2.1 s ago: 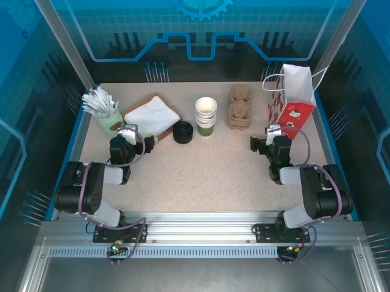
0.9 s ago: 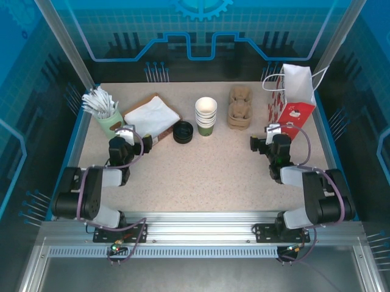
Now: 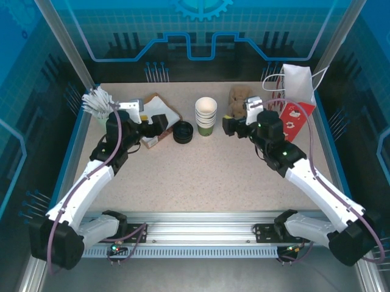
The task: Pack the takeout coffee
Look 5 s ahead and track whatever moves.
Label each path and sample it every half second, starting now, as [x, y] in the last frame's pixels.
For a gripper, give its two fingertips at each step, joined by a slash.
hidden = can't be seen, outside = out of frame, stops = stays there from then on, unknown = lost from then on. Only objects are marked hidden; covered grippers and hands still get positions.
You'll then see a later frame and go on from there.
green paper cup: [206, 109] [206, 109] [206, 109] [206, 109] [206, 109] [206, 108] [207, 105] [207, 103] [206, 116] [204, 138] [202, 160]
robot's left gripper: [147, 117]/[165, 116] [168, 115]/[183, 114] [171, 115]/[186, 115] [171, 115]/[186, 115] [171, 115]/[186, 115] [172, 118]/[186, 118] [171, 119]/[186, 119] [171, 120]/[186, 120] [170, 119]/[185, 119] [160, 127]/[175, 125] [156, 134]/[171, 131]
robot's right gripper: [227, 116]/[250, 110] [211, 104]/[228, 101] [215, 103]/[222, 102] [213, 103]/[217, 103] [213, 104]/[216, 104] [214, 104]/[216, 103] [215, 97]/[216, 96] [216, 96]/[217, 96] [217, 88]/[218, 88] [221, 122]/[222, 122] [208, 155]/[209, 154]

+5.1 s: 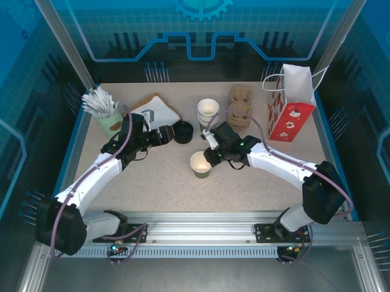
robot's left gripper: [156, 134]/[171, 131] [158, 136]/[173, 133] [167, 127]/[176, 127] [170, 127]/[175, 127] [171, 128]/[176, 128] [172, 128]/[175, 128] [172, 127]/[174, 127] [171, 125]/[173, 125] [171, 126]/[174, 126] stops
robot's right gripper: [207, 155]/[208, 154] [204, 159]/[210, 155] [203, 149]/[215, 141] [203, 149]/[215, 142] [203, 152]/[216, 144] [204, 153]/[216, 146] [206, 152]/[219, 145] [207, 149]/[220, 141] [211, 151]/[224, 144] [212, 153]/[225, 146] [212, 154]/[225, 147]

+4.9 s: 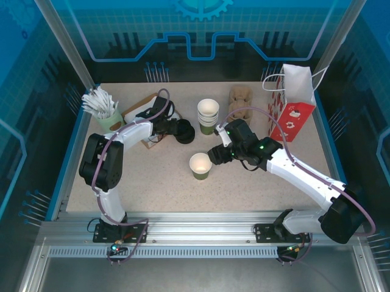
black cup lid: [181, 128] [182, 128] [182, 126] [181, 120] [181, 115] [181, 110] [182, 110] [183, 111] [185, 112] [188, 112] [192, 113]
robot's left gripper: [171, 128]/[174, 129] [171, 128]/[174, 128] [172, 127]/[174, 127] [171, 124]/[174, 124] [173, 118]/[174, 117] [180, 115]/[180, 115] [183, 116]/[183, 116] [184, 116]/[184, 116] [185, 116]/[185, 116] stops
robot's right gripper: [212, 153]/[225, 146] [212, 154]/[225, 147] [212, 154]/[225, 147] [212, 154]/[225, 147] [214, 143]/[228, 137] [196, 120]/[206, 109] [186, 118]/[194, 107] [184, 115]/[192, 104] [183, 116]/[190, 105] [183, 116]/[188, 107] [184, 116]/[190, 109]

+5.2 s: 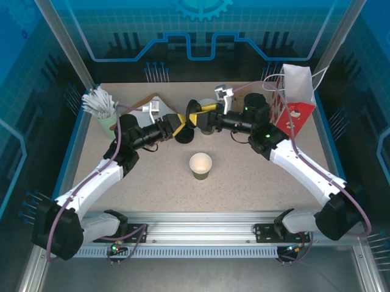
black cup lid: [193, 114] [207, 148] [204, 161] [202, 163] stops
robot's left gripper: [184, 122]/[186, 118] [157, 141]/[169, 136] [153, 141]/[166, 137] [152, 142]/[166, 138] [152, 143]/[166, 139] [152, 143]/[165, 139] [152, 143]/[165, 139] [152, 146]/[166, 143] [152, 155]/[165, 151] stops
robot's right gripper: [192, 115]/[199, 110] [204, 152]/[215, 145] [199, 164]/[210, 156] [198, 166]/[208, 157] [196, 165]/[206, 156] [196, 166]/[206, 157] [196, 166]/[206, 157] [197, 166]/[206, 158] stops

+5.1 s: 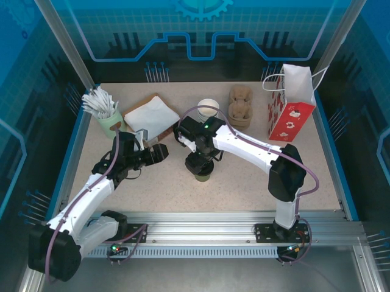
robot's left gripper: [154, 154]/[167, 150] [160, 155]/[173, 152] [184, 157]/[196, 157] [189, 161]/[197, 161] [189, 161]/[198, 160] [186, 151]/[199, 150] [163, 137]/[179, 137] [151, 130]/[168, 127] [150, 120]/[168, 119] [170, 125]/[185, 124] [171, 126]/[186, 125]
robot's right gripper: [195, 169]/[208, 157] [197, 165]/[210, 153] [210, 164]/[222, 159] [208, 164]/[217, 161] [207, 163]/[216, 161] [206, 155]/[218, 151] [207, 148]/[223, 138] [210, 127]/[230, 116] [233, 105]/[255, 100] [242, 98]/[261, 93] [233, 98]/[245, 95]

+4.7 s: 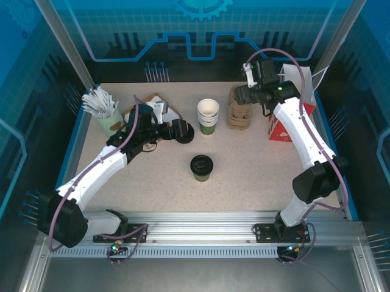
brown pulp cup carrier: [240, 105] [240, 105] [240, 105] [240, 105] [241, 104] [241, 103] [243, 108] [245, 113] [248, 119] [238, 157] [230, 173]
robot's left gripper: [171, 126]/[186, 125] [171, 125]/[186, 125] [171, 125]/[187, 125] [172, 126]/[187, 125] [172, 126]/[187, 125] [172, 126]/[187, 126] [172, 128]/[187, 127] [171, 128]/[186, 128] [169, 129]/[184, 130] [167, 131]/[182, 131] [166, 131]/[181, 131]
robot's right gripper: [241, 95]/[258, 90] [233, 101]/[244, 99] [236, 102]/[246, 102] [236, 104]/[245, 104] [236, 103]/[244, 103] [236, 103]/[244, 103] [237, 103]/[243, 103] [238, 99]/[245, 98] [243, 106]/[250, 105] [235, 165]/[241, 162] [223, 174]/[231, 171]

